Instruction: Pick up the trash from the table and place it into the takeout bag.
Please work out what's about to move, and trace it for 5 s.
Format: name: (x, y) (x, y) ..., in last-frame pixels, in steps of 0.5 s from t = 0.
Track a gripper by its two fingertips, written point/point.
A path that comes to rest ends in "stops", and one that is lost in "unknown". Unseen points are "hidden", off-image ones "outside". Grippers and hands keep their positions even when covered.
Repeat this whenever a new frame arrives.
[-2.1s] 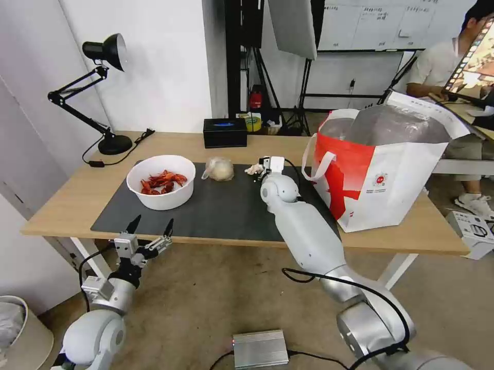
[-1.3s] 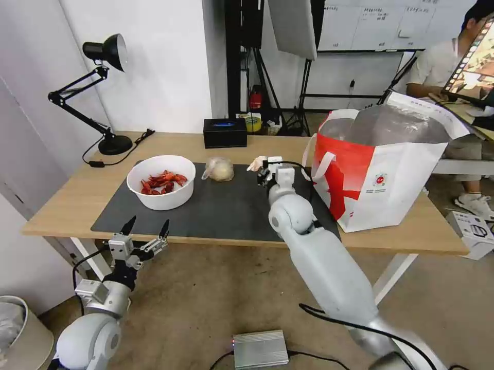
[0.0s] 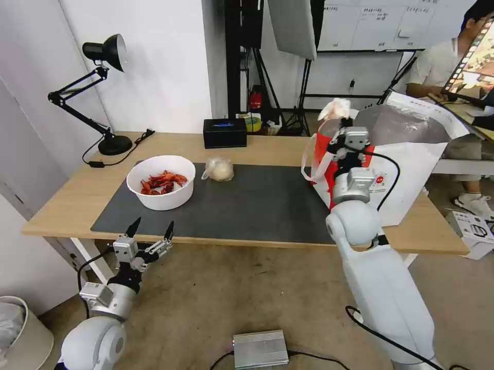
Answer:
crumpled white tissue: (335, 109) (350, 113) (355, 115) (353, 117) hidden hidden hidden hidden hidden hidden hidden
robot's left gripper: (139, 220)/(173, 223) (139, 220)/(173, 223) (140, 220)/(174, 223) (141, 220)/(175, 223) (141, 220)/(175, 223) (138, 219)/(172, 222) (135, 217)/(170, 220) (127, 216)/(162, 218) (126, 220)/(160, 225) (118, 222)/(153, 228) (118, 221)/(154, 227)
robot's right gripper: (344, 114)/(344, 114) (365, 117)/(365, 117) (366, 120)/(365, 120) (376, 123)/(354, 118) (385, 126)/(346, 118) (374, 115)/(335, 109) (329, 118)/(295, 118) (307, 189)/(276, 200) (306, 229)/(275, 241) (306, 233)/(274, 244) (309, 233)/(277, 243)

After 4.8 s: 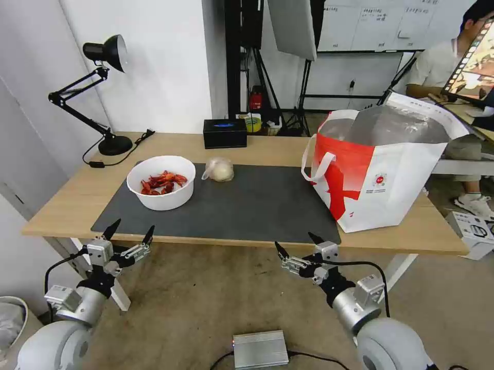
robot's left gripper: (118, 221)/(154, 227) (118, 220)/(154, 226) (119, 221)/(154, 226) (119, 222)/(154, 227) (121, 224)/(156, 228) (119, 222)/(154, 227) (123, 222)/(158, 227) (124, 222)/(159, 226) (126, 222)/(162, 227) stops
robot's right gripper: (309, 235)/(277, 245) (303, 207)/(272, 215) (287, 173)/(260, 178) (267, 153)/(243, 156) (245, 155)/(223, 158) (239, 158)/(217, 164) (237, 161)/(216, 167) (234, 164)/(214, 172) (233, 166)/(214, 175) (232, 169)/(217, 176) (228, 171)/(224, 173)

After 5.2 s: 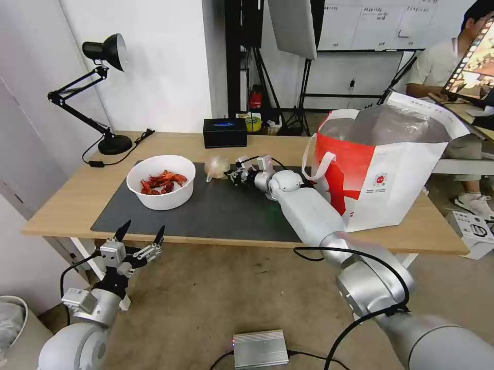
small plastic bag of food scraps: (217, 167) (218, 163) (233, 163) (232, 158) (241, 147) (258, 133) (307, 108) (338, 110) (369, 113) (401, 115) hidden
robot's left gripper: (129, 222)/(164, 227) (122, 221)/(158, 224) (121, 221)/(157, 224) (117, 221)/(153, 224) (115, 221)/(152, 224) (114, 221)/(152, 224) (117, 221)/(154, 225) (131, 223)/(167, 228) stops
robot's right gripper: (227, 173)/(226, 173) (226, 158)/(226, 158) (236, 151)/(236, 151) (236, 144)/(236, 145) (246, 132)/(246, 133) (265, 115)/(265, 115) (314, 88)/(314, 88) (398, 62)/(398, 62) (425, 80)/(424, 80) (414, 96)/(413, 96) (411, 96)/(395, 96)

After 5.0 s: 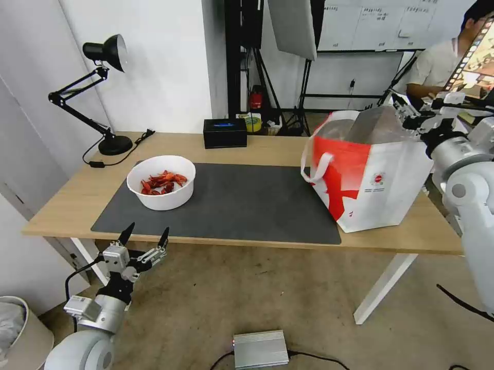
robot's left gripper: (133, 225)/(168, 229) (131, 224)/(167, 228) (130, 224)/(166, 228) (126, 224)/(163, 227) (118, 223)/(154, 227) (115, 225)/(152, 228) (113, 225)/(151, 228) (99, 210)/(136, 208) (104, 191)/(134, 181) (110, 177)/(139, 168) (113, 181)/(142, 174)
robot's right gripper: (411, 96)/(395, 96) (422, 98)/(385, 98) (421, 100)/(382, 101) (375, 114)/(340, 120) (320, 201)/(288, 210) (322, 229)/(288, 236) (326, 231)/(292, 237) stops

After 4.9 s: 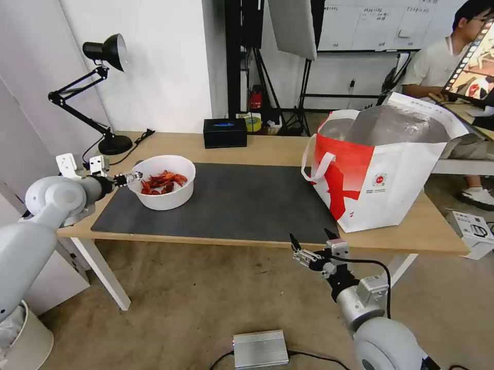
white bowl of crayfish shells: (161, 182) (161, 182) (161, 182) (159, 187) (162, 187) (171, 174) (196, 154) (235, 147) (272, 130) (291, 100) (331, 73)
robot's left gripper: (113, 180)/(142, 173) (116, 181)/(145, 175) (123, 182)/(137, 179) (129, 183)/(129, 183) (132, 182)/(132, 182) (138, 159)/(139, 159) (162, 137)/(162, 137) (204, 130)/(204, 130) (240, 116)/(240, 116) (252, 86)/(252, 86) (288, 67)/(288, 67)

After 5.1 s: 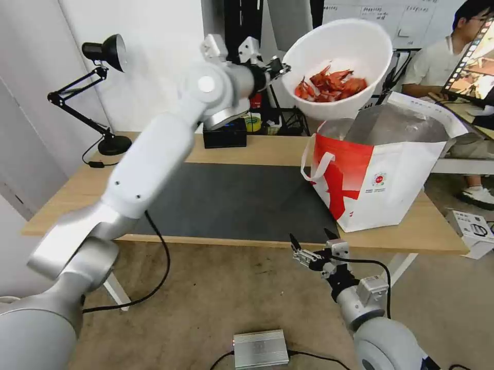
white bowl of crayfish shells: (337, 69) (352, 86) (363, 104) (355, 129) (359, 137) stops
robot's left gripper: (291, 67)/(291, 67) (309, 79)/(309, 79) (321, 94)/(322, 94) (317, 102)/(321, 99) (303, 96)/(329, 85) (269, 87)/(303, 80) (199, 95)/(231, 105) (142, 128)/(177, 140) (111, 162)/(147, 169) (103, 188)/(139, 193) (99, 211)/(135, 213)

